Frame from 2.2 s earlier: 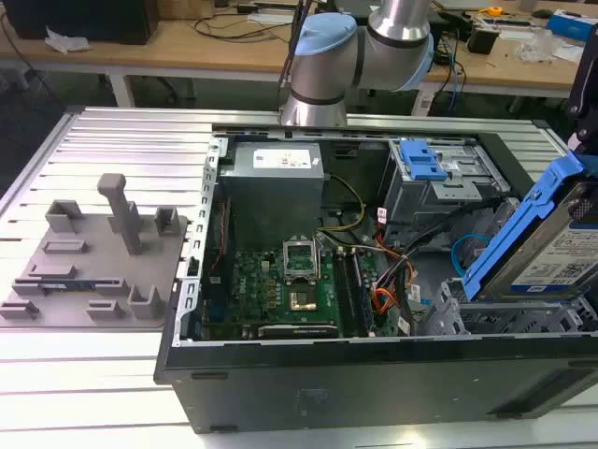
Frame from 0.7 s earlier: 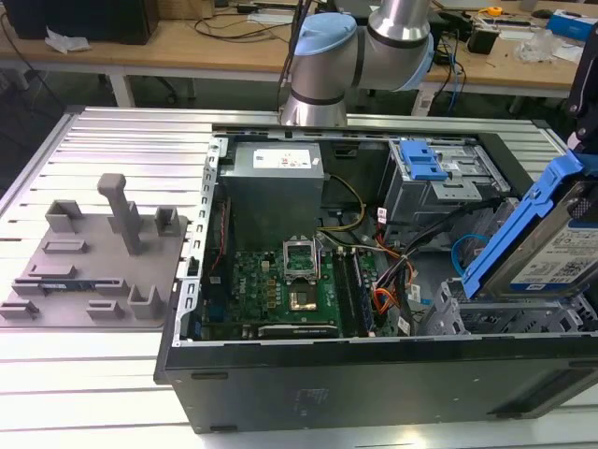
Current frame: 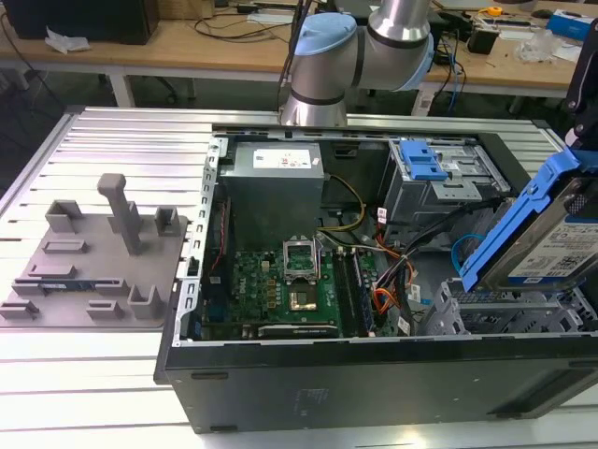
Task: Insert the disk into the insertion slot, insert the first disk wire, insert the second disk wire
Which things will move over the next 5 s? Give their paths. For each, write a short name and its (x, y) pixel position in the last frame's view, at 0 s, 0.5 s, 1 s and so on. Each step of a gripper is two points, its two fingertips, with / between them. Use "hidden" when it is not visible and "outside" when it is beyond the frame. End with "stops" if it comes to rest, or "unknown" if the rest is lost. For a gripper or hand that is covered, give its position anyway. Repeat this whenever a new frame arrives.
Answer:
hard disk in blue caddy: (560, 228) (557, 228) (556, 227) (556, 227) (557, 227) (555, 225) (553, 223) (550, 221) (548, 218) stops
gripper: (563, 186)/(584, 213) (563, 187)/(583, 214) (557, 187)/(578, 215) (557, 187)/(578, 215) (560, 187)/(580, 214) (553, 183)/(571, 209) (553, 183)/(571, 209) (552, 181)/(569, 207) (548, 178)/(566, 204) stops

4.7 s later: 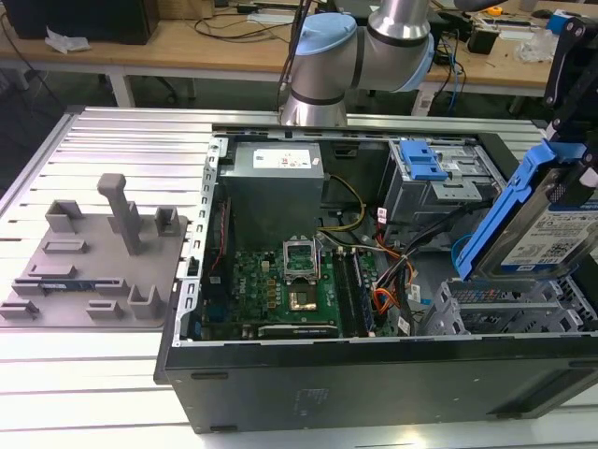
hard disk in blue caddy: (546, 216) (545, 217) (544, 219) (543, 221) (541, 224) (540, 226) (539, 228) (538, 231) (537, 233) (536, 235) (535, 238)
gripper: (546, 177)/(564, 202) (546, 177)/(564, 202) (545, 179)/(563, 204) (543, 182)/(560, 207) (541, 185)/(559, 210) (539, 188)/(557, 213) (537, 192)/(554, 216) (536, 194)/(552, 219) (536, 197)/(553, 222) (535, 200)/(552, 225) (534, 203)/(550, 228)

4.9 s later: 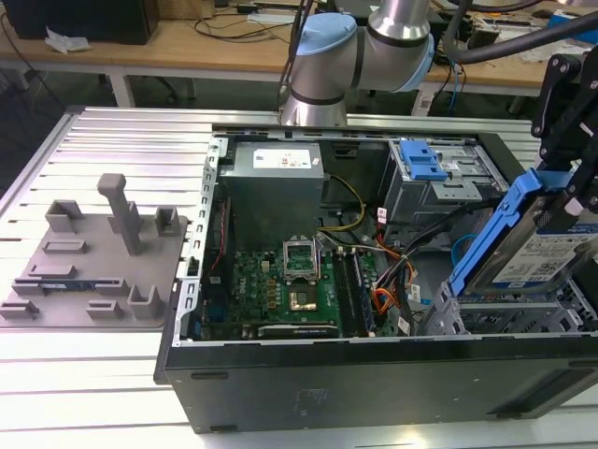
hard disk in blue caddy: (535, 237) (532, 243) (527, 251) (521, 259) (498, 300) (484, 325) stops
gripper: (534, 202)/(551, 228) (531, 207)/(547, 232) (527, 213)/(542, 238) (519, 223)/(534, 248) (512, 231)/(528, 259) (506, 223)/(533, 272) (506, 223)/(533, 272) (506, 223)/(533, 272) (506, 223)/(533, 272) (503, 220)/(530, 267) (501, 218)/(530, 260)

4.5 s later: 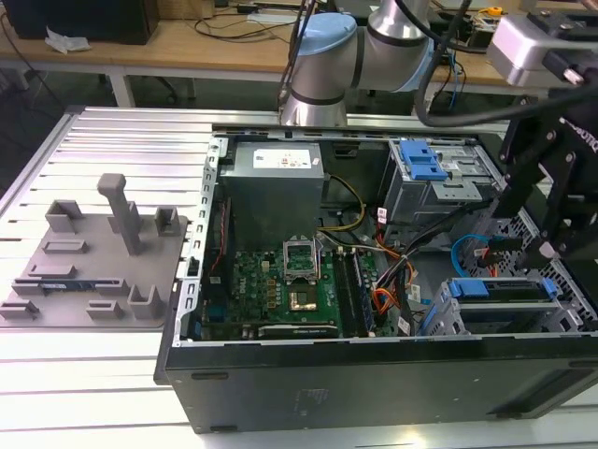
gripper: (503, 220)/(530, 267) (501, 218)/(530, 260) (512, 231)/(548, 269) (519, 233)/(554, 271) (518, 230)/(555, 263) (507, 212)/(541, 238) (530, 210)/(565, 235) (528, 215)/(559, 240) (517, 209)/(544, 231) (512, 212)/(542, 233) (507, 218)/(536, 239)

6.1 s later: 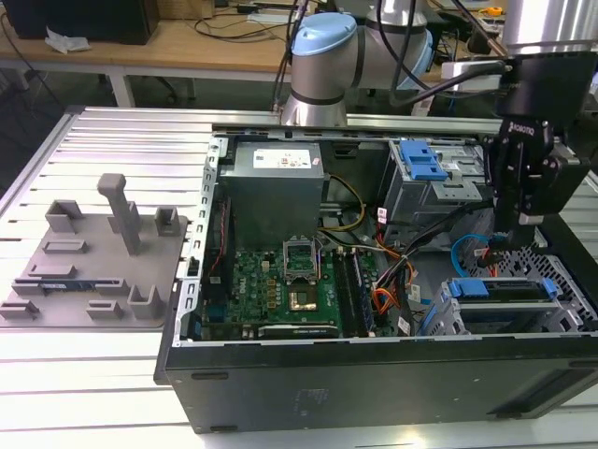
gripper: (505, 233)/(522, 246) (503, 234)/(519, 246) (503, 236)/(519, 248) (503, 236)/(518, 248) (501, 234)/(516, 247) stops

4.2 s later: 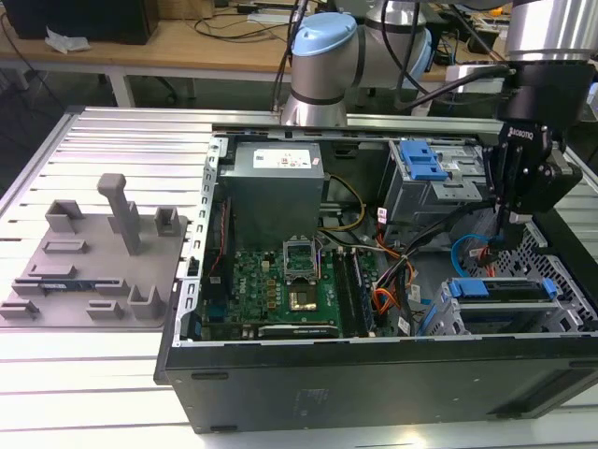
disk power wire with black connector: (495, 252) (496, 253) (497, 254) (500, 255) (502, 256) stops
gripper: (506, 240)/(509, 243) (506, 242)/(510, 244) (511, 244)/(514, 246) (515, 243)/(518, 246) (516, 246)/(520, 249) (517, 246)/(521, 249) (528, 253)/(531, 257) (521, 248)/(524, 252) stops

